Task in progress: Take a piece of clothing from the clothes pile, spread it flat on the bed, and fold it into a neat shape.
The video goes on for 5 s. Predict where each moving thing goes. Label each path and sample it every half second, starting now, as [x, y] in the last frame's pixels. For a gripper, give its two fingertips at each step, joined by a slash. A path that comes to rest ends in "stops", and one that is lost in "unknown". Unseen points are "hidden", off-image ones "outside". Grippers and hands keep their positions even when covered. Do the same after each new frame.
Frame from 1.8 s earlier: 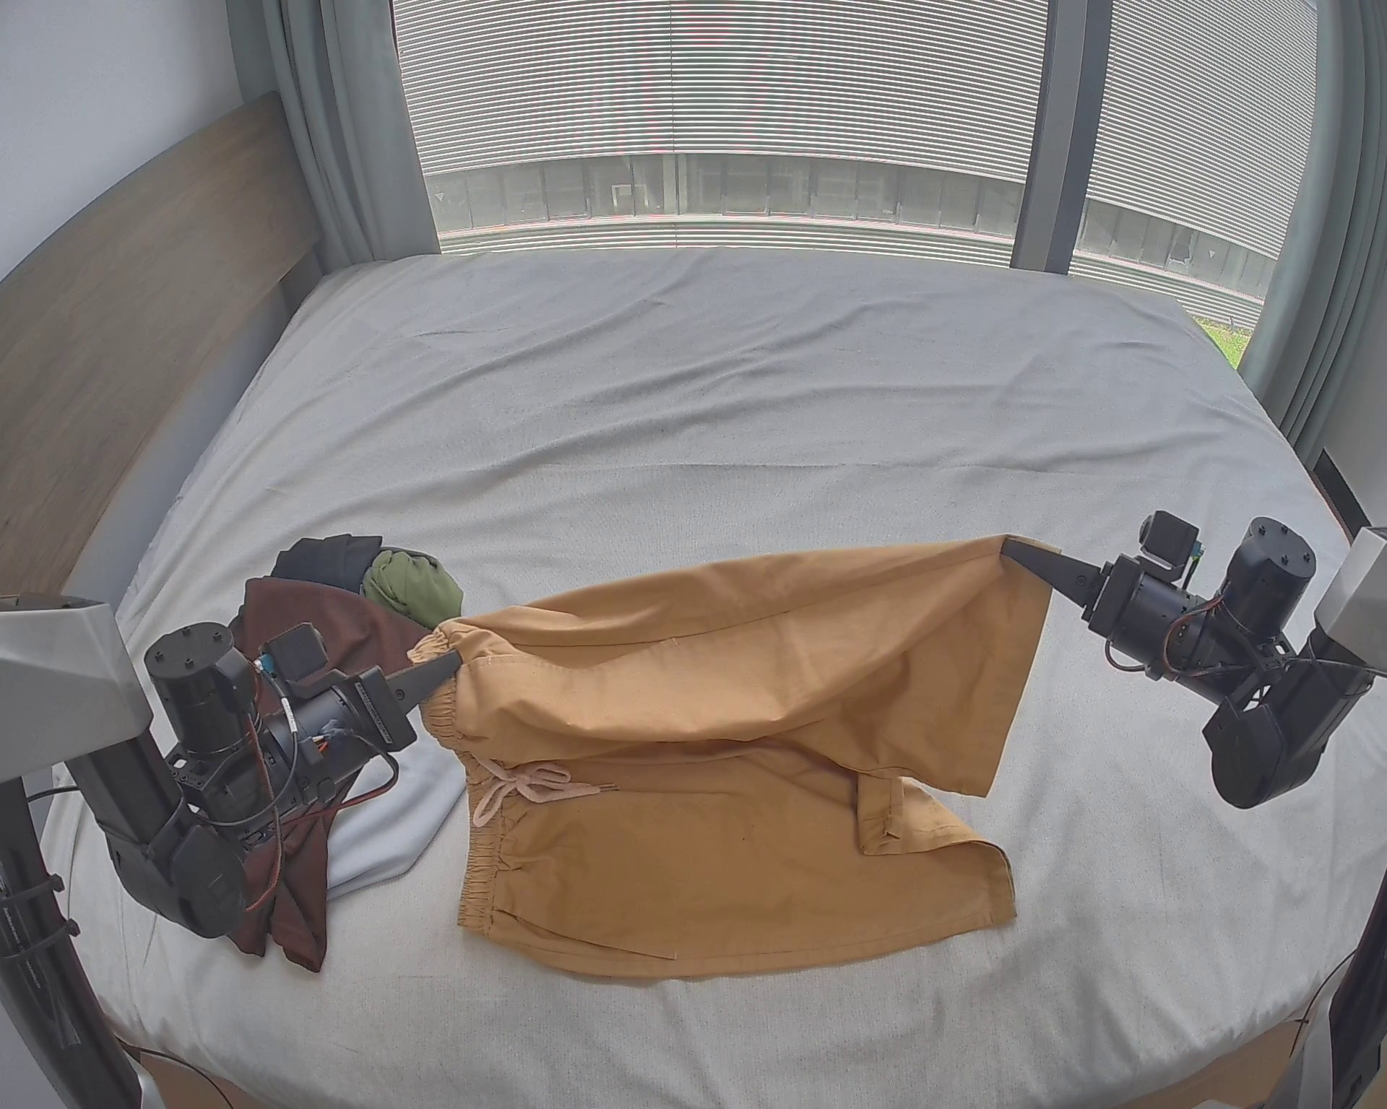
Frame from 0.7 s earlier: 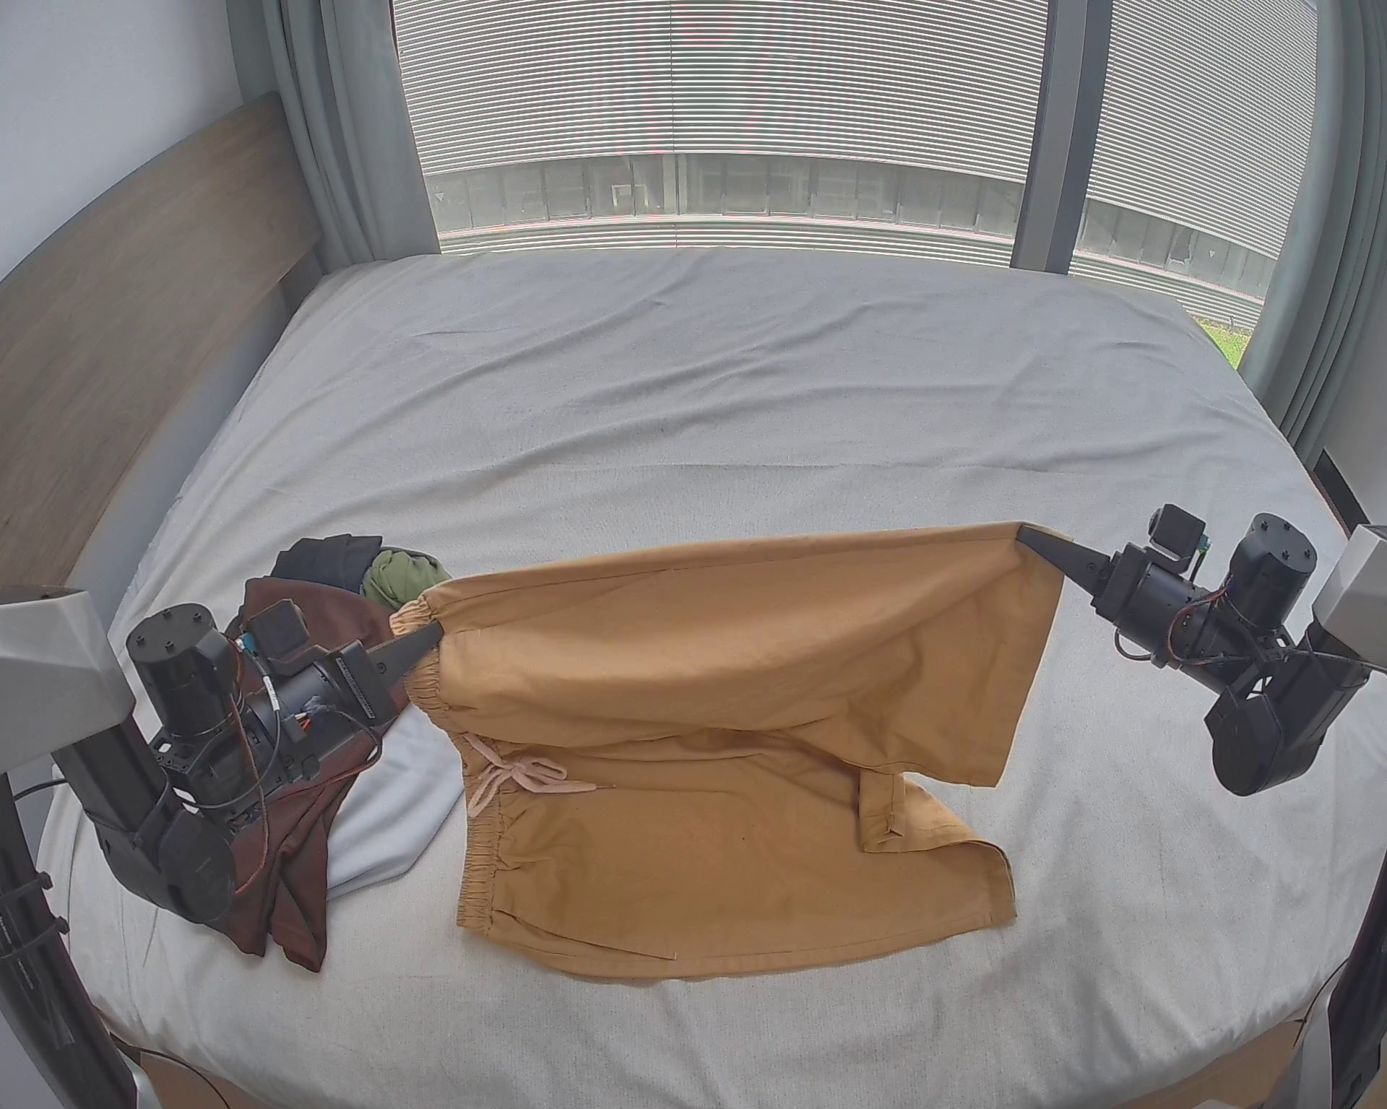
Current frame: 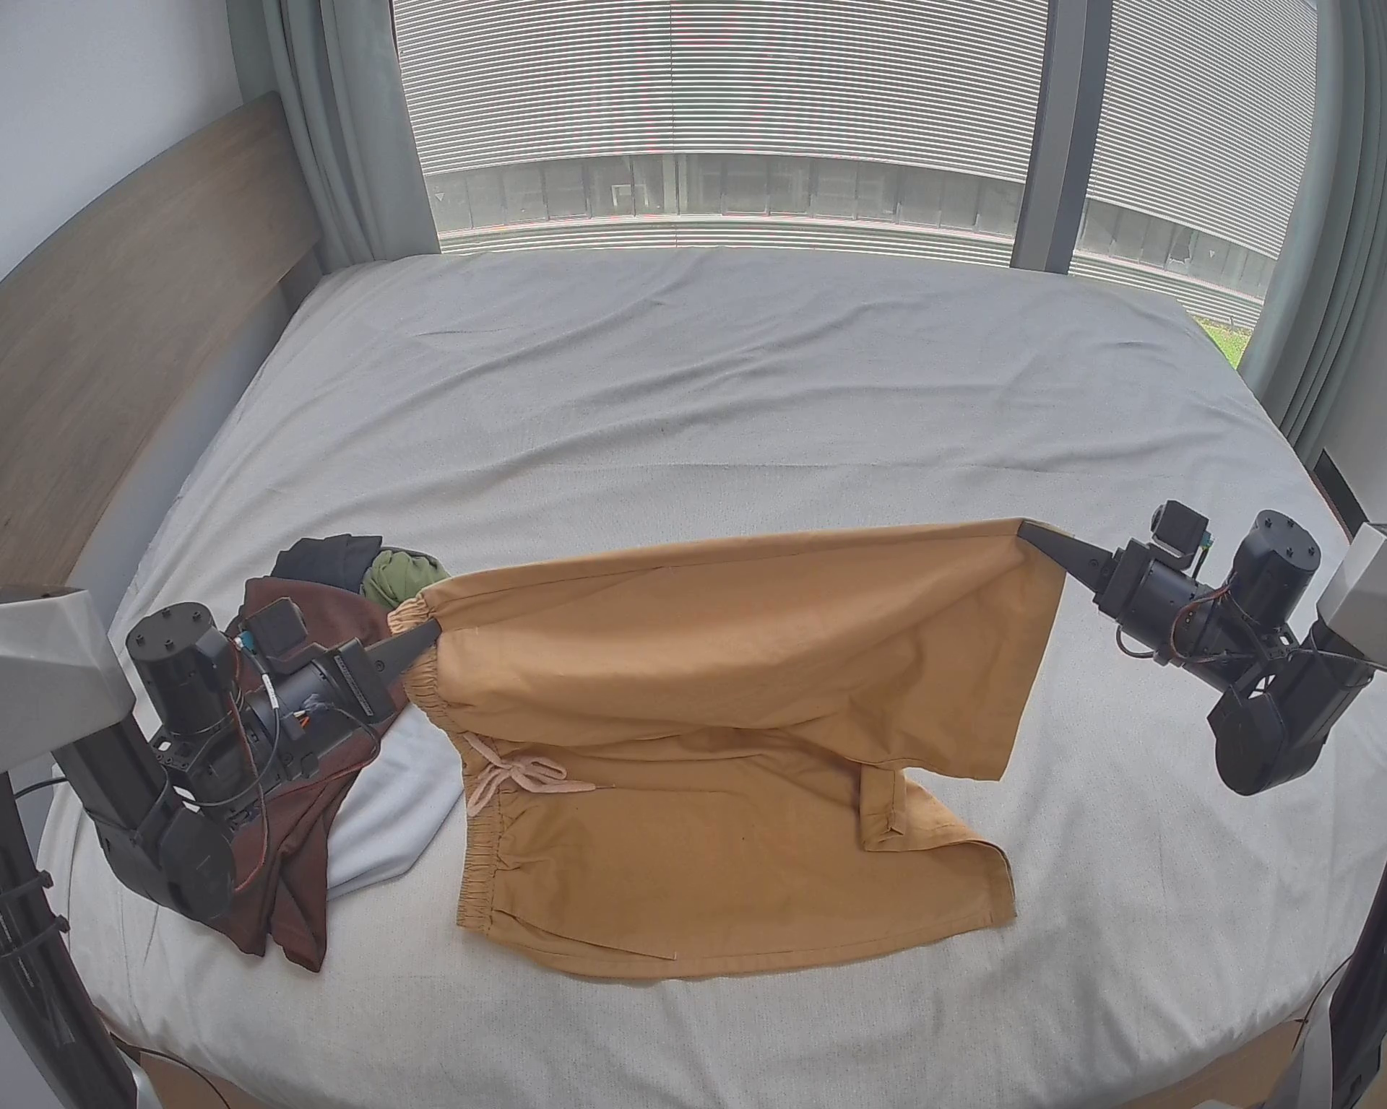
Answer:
robot's left gripper: [427, 625]/[430, 624] [418, 621]/[421, 620] [417, 620]/[420, 619] [422, 597]/[425, 596] [441, 578]/[445, 577] [449, 568]/[453, 567] [455, 569]/[459, 567] [425, 563]/[474, 526] [423, 597]/[475, 557] [416, 654]/[476, 622] [420, 668]/[481, 637]
robot's right gripper: [1027, 525]/[1028, 526] [1038, 507]/[1039, 508] [1041, 504]/[1042, 505] [1018, 473]/[1019, 474] [989, 481]/[990, 482] [965, 489]/[966, 490] [961, 497]/[962, 498] [946, 480]/[968, 490] [943, 546]/[974, 556] [915, 692]/[952, 692] [885, 780]/[927, 772]

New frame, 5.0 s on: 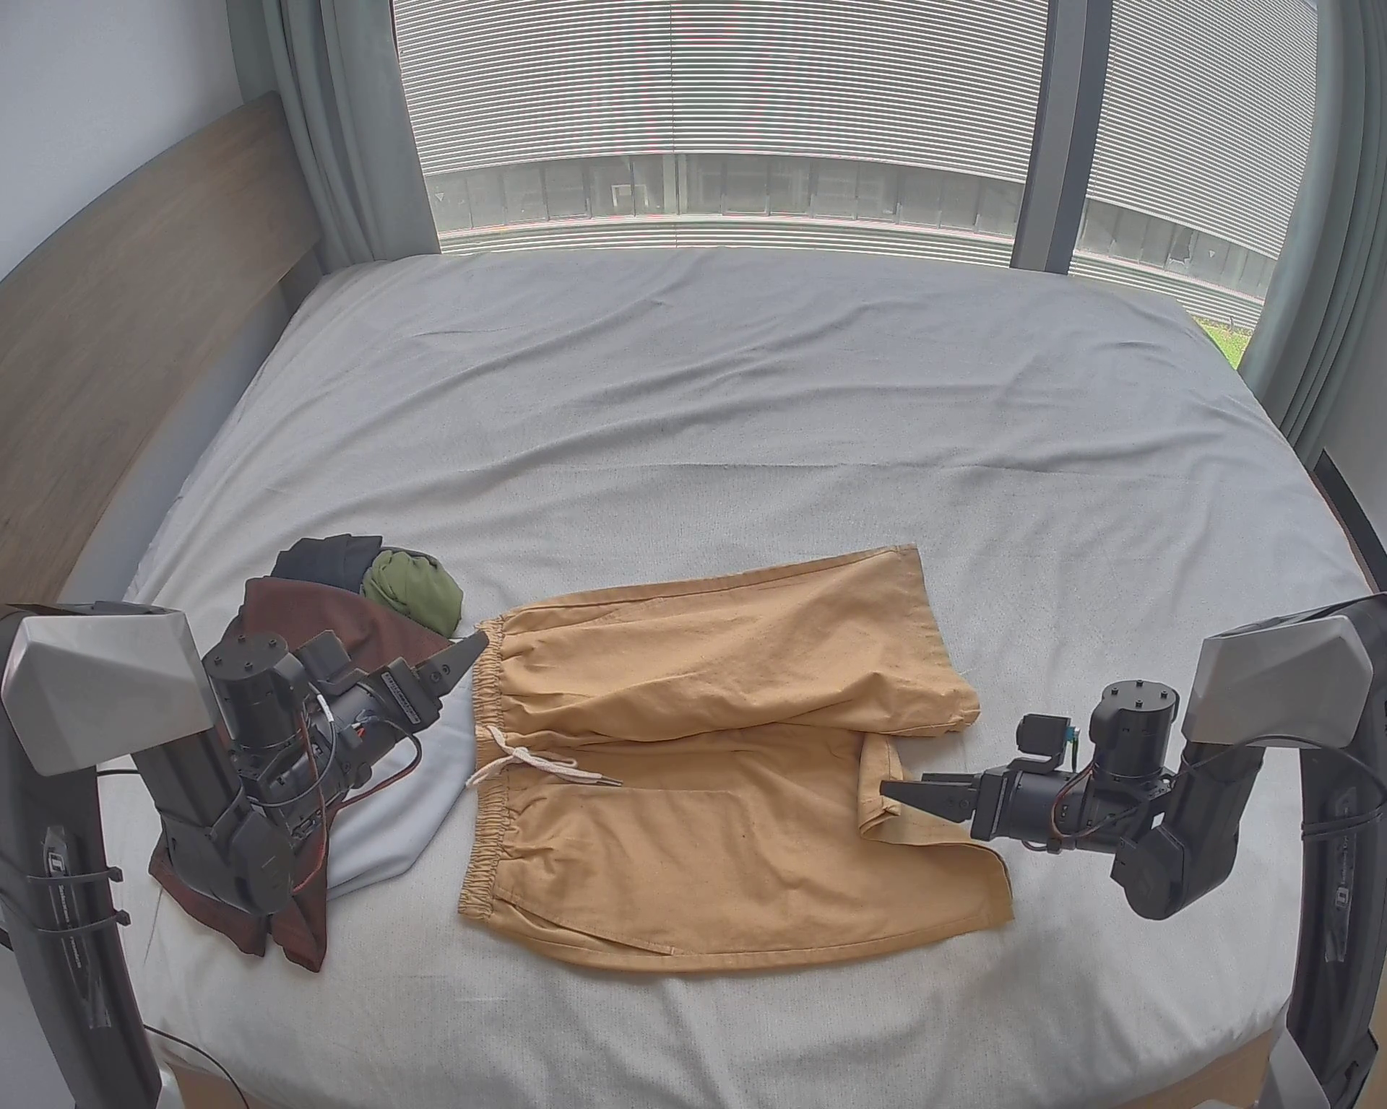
robot's left gripper: [420, 668]/[481, 637] [420, 670]/[481, 639] [420, 669]/[481, 639] [419, 667]/[480, 637] [419, 667]/[480, 637] [420, 671]/[481, 640] [418, 693]/[480, 662] [410, 747]/[471, 718] [411, 786]/[474, 760] [417, 843]/[486, 831] [436, 880]/[504, 866]
robot's right gripper: [885, 780]/[927, 772] [861, 809]/[906, 801] [865, 800]/[887, 796] [932, 767]/[934, 767] [975, 722]/[978, 723] [976, 709]/[979, 709] [980, 692]/[1004, 697] [994, 638]/[1036, 646] [877, 723]/[924, 703] [866, 788]/[919, 751] [864, 792]/[918, 755]

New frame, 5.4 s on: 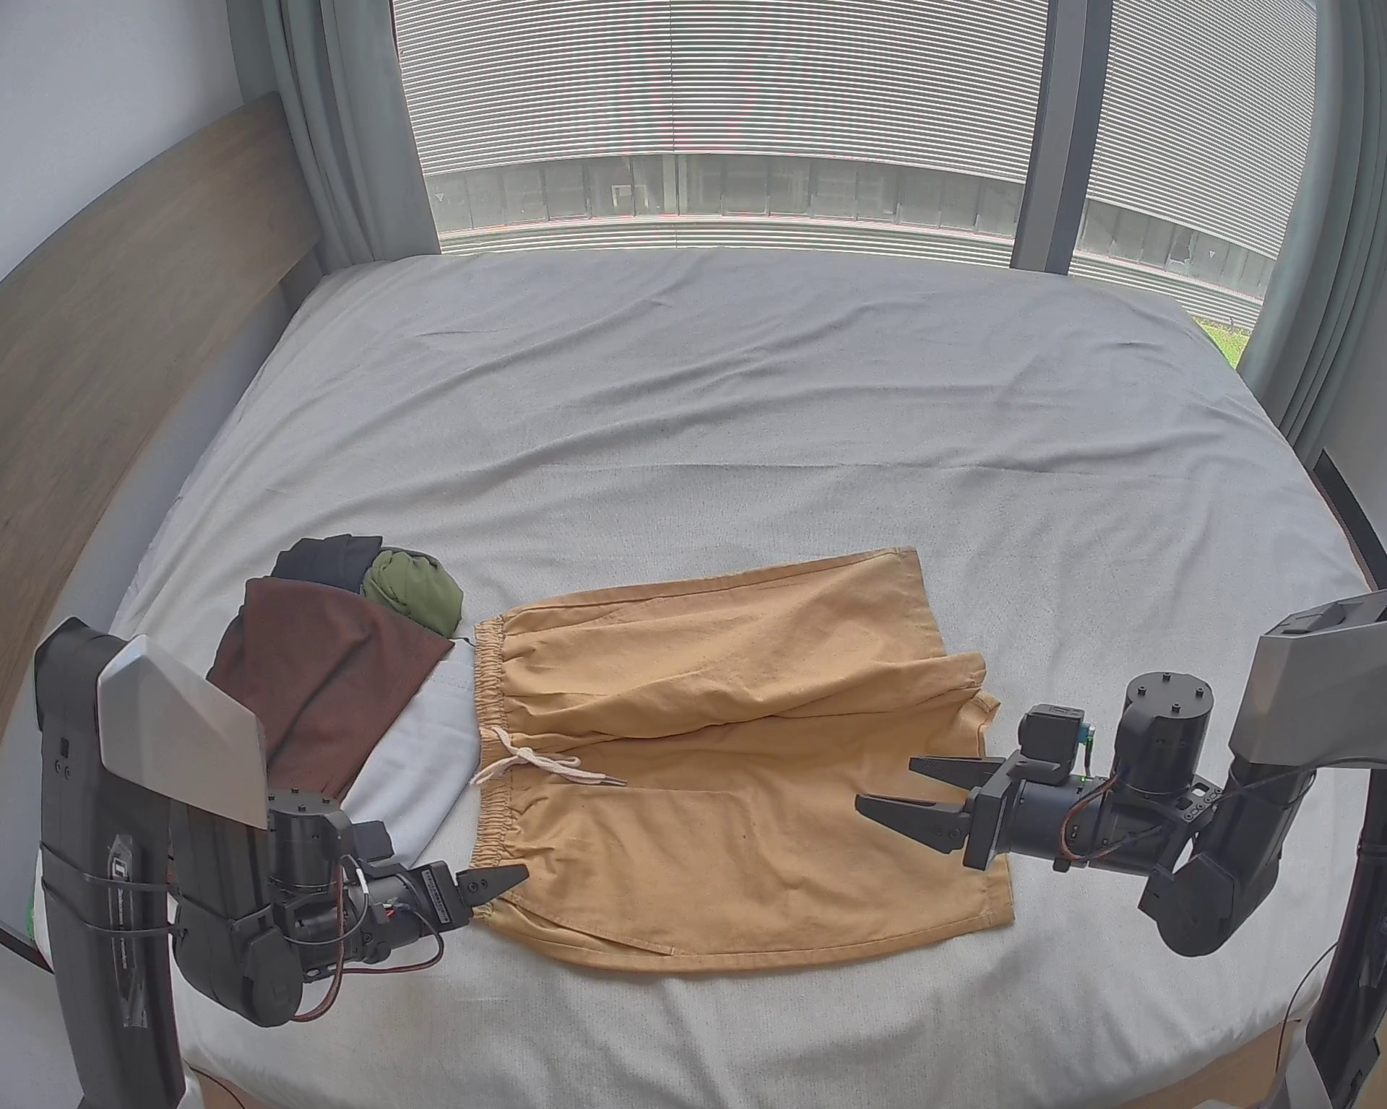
robot's left gripper: [456, 890]/[523, 871] [468, 892]/[537, 874] [480, 885]/[544, 857] [488, 883]/[528, 866] [504, 876]/[509, 873] [505, 878]/[511, 876] [506, 882]/[511, 880] stops
robot's right gripper: [861, 794]/[915, 758] [861, 790]/[915, 753] [860, 789]/[914, 752] [860, 789]/[914, 752] [861, 793]/[915, 756] [884, 816]/[938, 782] [966, 854]/[1021, 832] [971, 887]/[1026, 872] [957, 915]/[1013, 900] [948, 915]/[1007, 899] [940, 913]/[999, 896]

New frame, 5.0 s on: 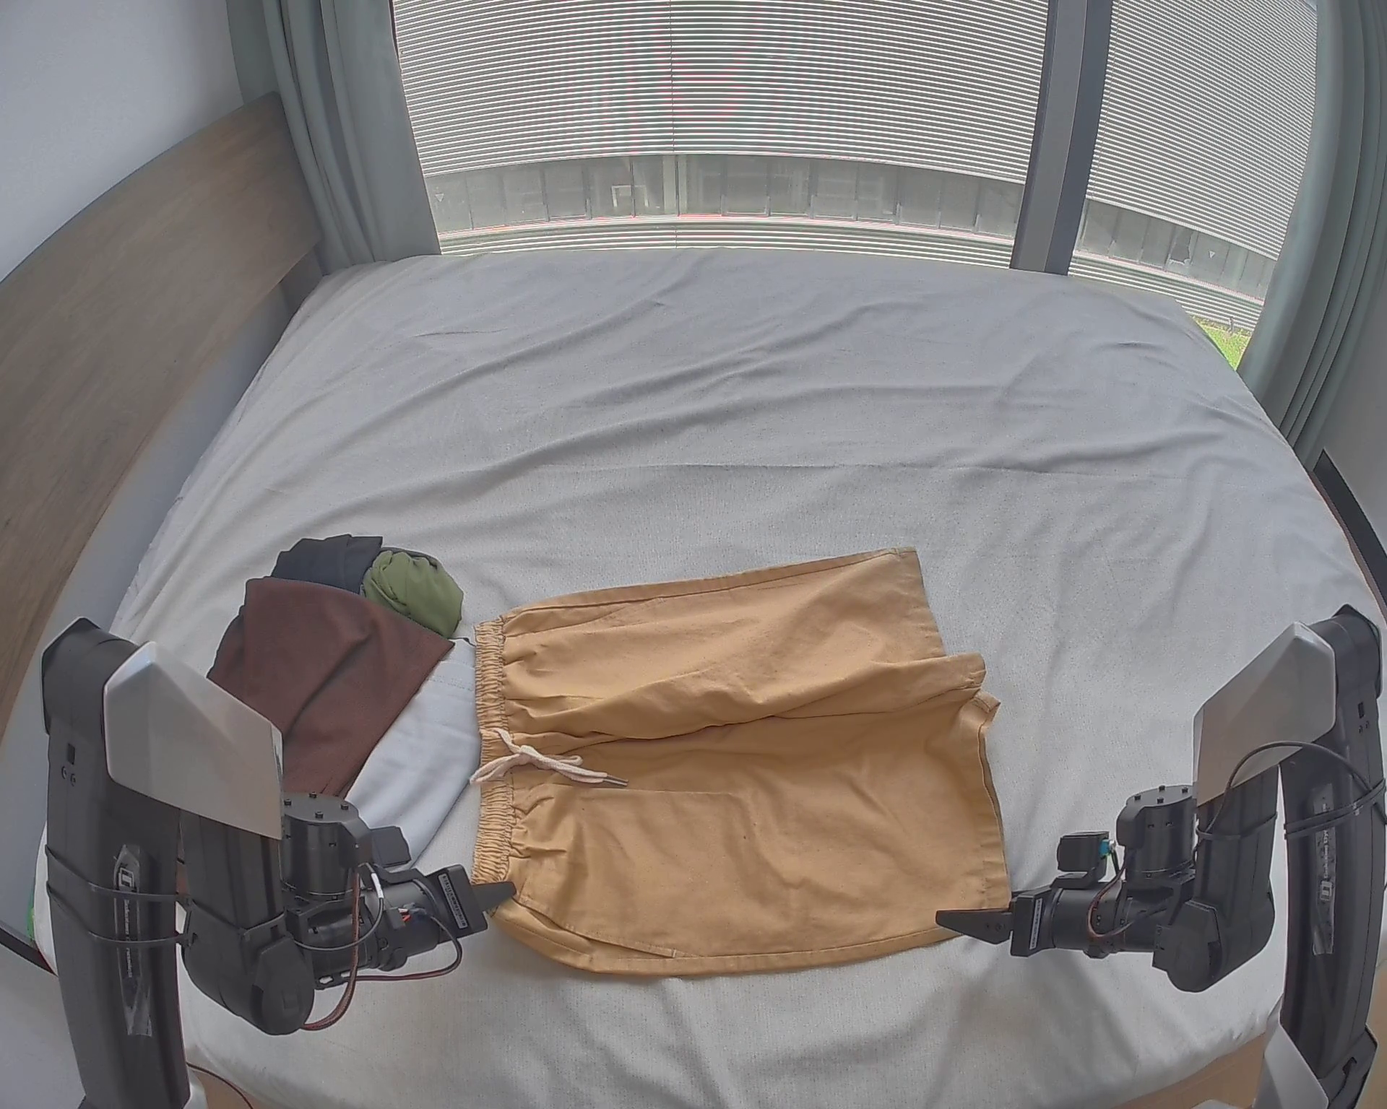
tan shorts: [739, 769] [739, 769] [739, 771] [738, 782] [734, 791] [733, 796] [731, 785] [728, 754] [727, 720] [732, 700] [742, 687]
robot's left gripper: [506, 890]/[511, 888] [506, 892]/[512, 890] [500, 889]/[505, 887] [486, 909]/[491, 907] [466, 934]/[472, 934] [461, 942]/[467, 942] [461, 906]/[466, 906] [464, 846]/[469, 845] [460, 807]/[465, 806] [459, 779]/[464, 777] [459, 747]/[464, 744]
robot's right gripper: [940, 913]/[999, 896] [971, 904]/[974, 903] [974, 902]/[978, 901] [977, 936]/[981, 935] [981, 937]/[985, 935] [988, 947]/[991, 945] [990, 891]/[994, 889] [1003, 828]/[1006, 826] [1012, 729]/[1015, 729] [1005, 676]/[1008, 675] [1001, 605]/[1005, 605]

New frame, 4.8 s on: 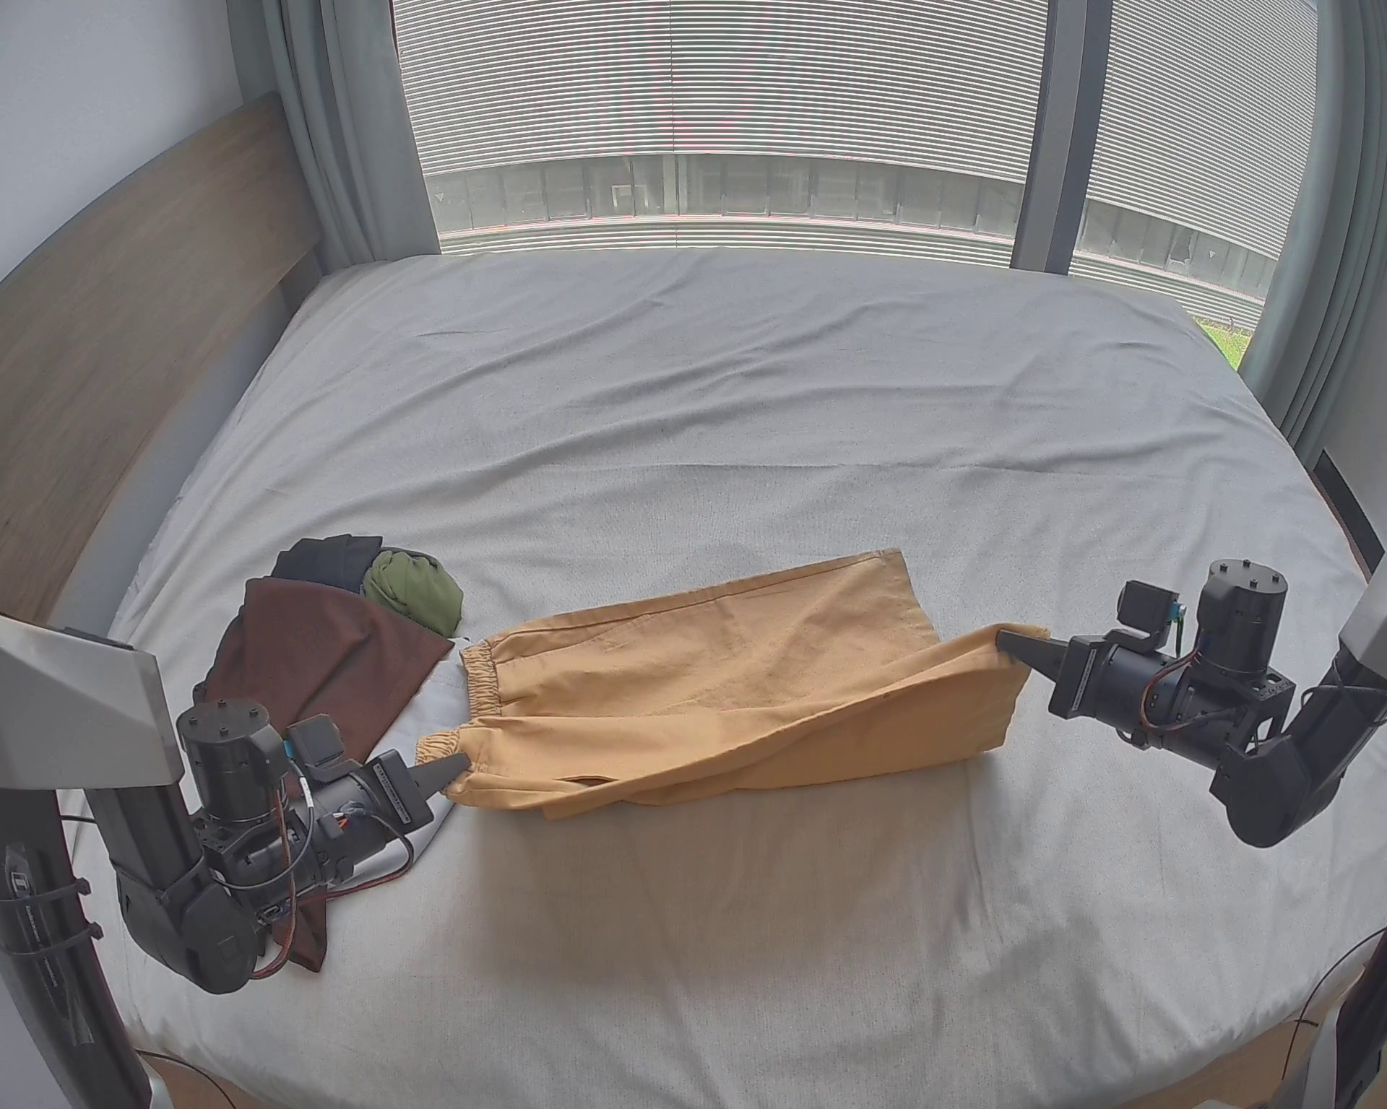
robot's left gripper: [457, 760]/[463, 757] [463, 714]/[467, 710] [467, 685]/[471, 681] [473, 677]/[477, 672] [475, 657]/[480, 653] [478, 651]/[482, 647] [478, 654]/[482, 650] [469, 660]/[490, 637] [431, 656]/[478, 600] [436, 702]/[489, 663] [415, 742]/[480, 736]
robot's right gripper: [1003, 633]/[1007, 633] [999, 559]/[1002, 560] [993, 528]/[996, 529] [972, 508]/[976, 509] [952, 500]/[956, 502] [933, 504]/[936, 505] [927, 513]/[930, 514] [920, 502]/[933, 506] [903, 492]/[960, 511] [926, 572]/[984, 591] [916, 686]/[977, 697]

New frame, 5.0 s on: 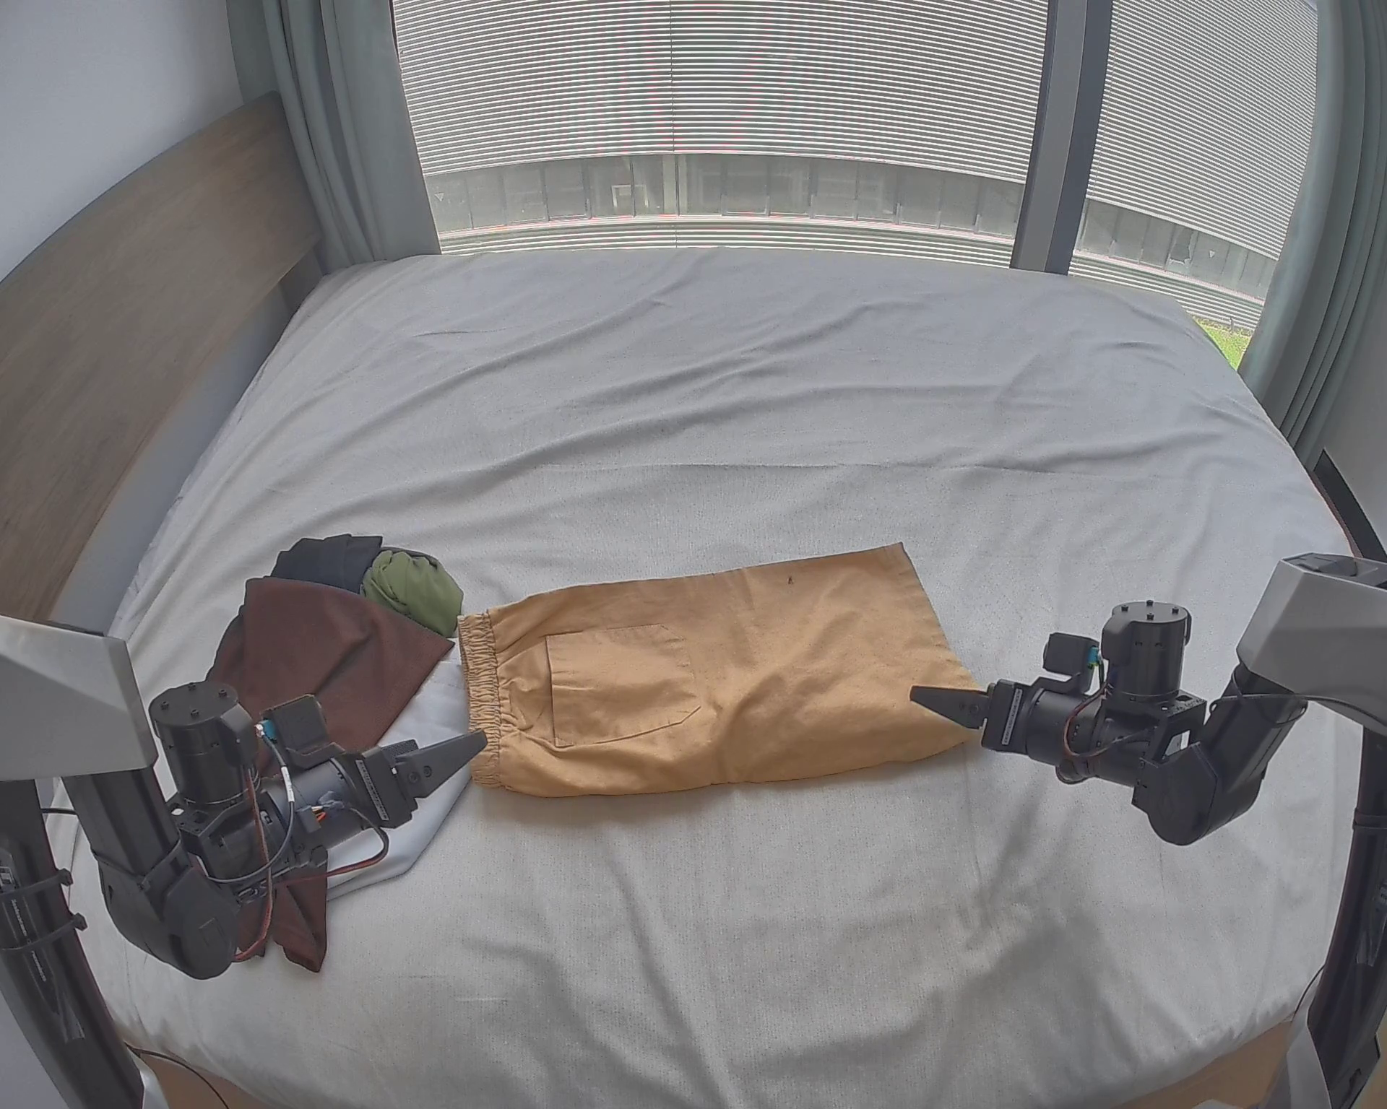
tan shorts: [730, 678] [730, 678] [730, 678] [730, 678] [730, 678] [734, 687] [743, 708] [776, 757] [803, 794] [811, 805] [811, 806]
robot's left gripper: [415, 742]/[480, 736] [411, 758]/[478, 754] [412, 761]/[479, 756] [413, 763]/[479, 758] [413, 765]/[479, 759] [415, 769]/[481, 764] [417, 777]/[483, 771] stops
robot's right gripper: [916, 686]/[977, 697] [910, 730]/[972, 738] [886, 735]/[944, 754] [836, 725]/[892, 746] [805, 700]/[862, 719] [836, 730]/[840, 731] [864, 762]/[869, 762] [904, 827]/[908, 827] [943, 881]/[947, 881] [929, 895]/[971, 890] [905, 980]/[980, 958]

